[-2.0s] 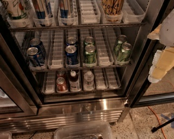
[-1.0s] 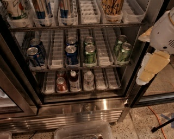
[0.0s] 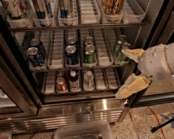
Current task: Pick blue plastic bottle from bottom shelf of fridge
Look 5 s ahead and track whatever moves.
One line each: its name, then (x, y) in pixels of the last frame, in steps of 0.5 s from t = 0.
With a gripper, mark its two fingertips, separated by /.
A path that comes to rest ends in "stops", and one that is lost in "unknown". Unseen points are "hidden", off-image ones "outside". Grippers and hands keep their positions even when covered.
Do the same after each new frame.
robot gripper with yellow fingers: (116, 97)/(124, 52) (107, 102)/(116, 58) (98, 106)/(108, 63) (89, 106)/(102, 64) (81, 106)/(97, 65) (70, 107)/(90, 68) (57, 111)/(81, 72) (57, 109)/(83, 72) (64, 108)/(91, 74) (73, 107)/(103, 77) (80, 108)/(110, 81)

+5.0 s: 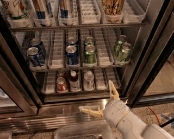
robot gripper with yellow fingers: (80, 108)/(110, 81) (80, 108)/(109, 81) (81, 109)/(110, 82) (83, 111)/(109, 87) (85, 114)/(109, 92) (85, 113)/(108, 92) (82, 111)/(106, 91) (75, 110)/(100, 91) (68, 109)/(93, 90) (63, 107)/(89, 89) (61, 105)/(87, 88)

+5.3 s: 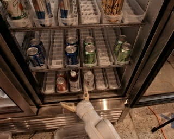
robot gripper with yellow fingers: (60, 103)/(86, 87) (61, 103)/(86, 87) (62, 103)/(86, 87) (63, 102)/(87, 87) (65, 99)/(86, 87) (70, 95)/(83, 88) (73, 93)/(79, 89) (72, 93)/(80, 89) (72, 93)/(80, 89) (69, 93)/(83, 85) (67, 93)/(82, 84)

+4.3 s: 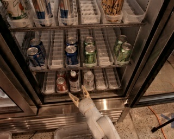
robot gripper with yellow fingers: (69, 93)/(83, 86) (68, 93)/(82, 85) (68, 91)/(81, 83) (69, 87)/(80, 81) (68, 85)/(80, 80) (67, 84)/(80, 78) (67, 83)/(80, 78) (68, 83)/(80, 78) (68, 83)/(79, 78) stops

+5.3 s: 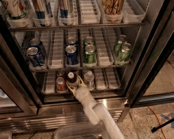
brown tea bottle with white cap: (73, 81) (72, 83) (71, 84) (72, 84) (72, 85) (72, 86) (71, 86) (72, 87) (72, 87) (67, 89) (64, 90)
robot gripper with yellow fingers: (66, 83)/(78, 75) (66, 86)/(77, 77) (66, 88)/(76, 78) (66, 88)/(76, 78) (66, 89)/(76, 79) (66, 92)/(77, 80) (66, 94)/(76, 81) (66, 94)/(77, 82) (67, 95)/(77, 83) (61, 97)/(72, 86) (58, 99)/(69, 88)

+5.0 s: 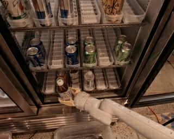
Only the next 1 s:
brown tea bottle with white cap: (64, 90) (64, 92) (66, 97)
robot gripper with yellow fingers: (58, 99)/(69, 88) (59, 102)/(69, 90) (61, 107)/(71, 94)

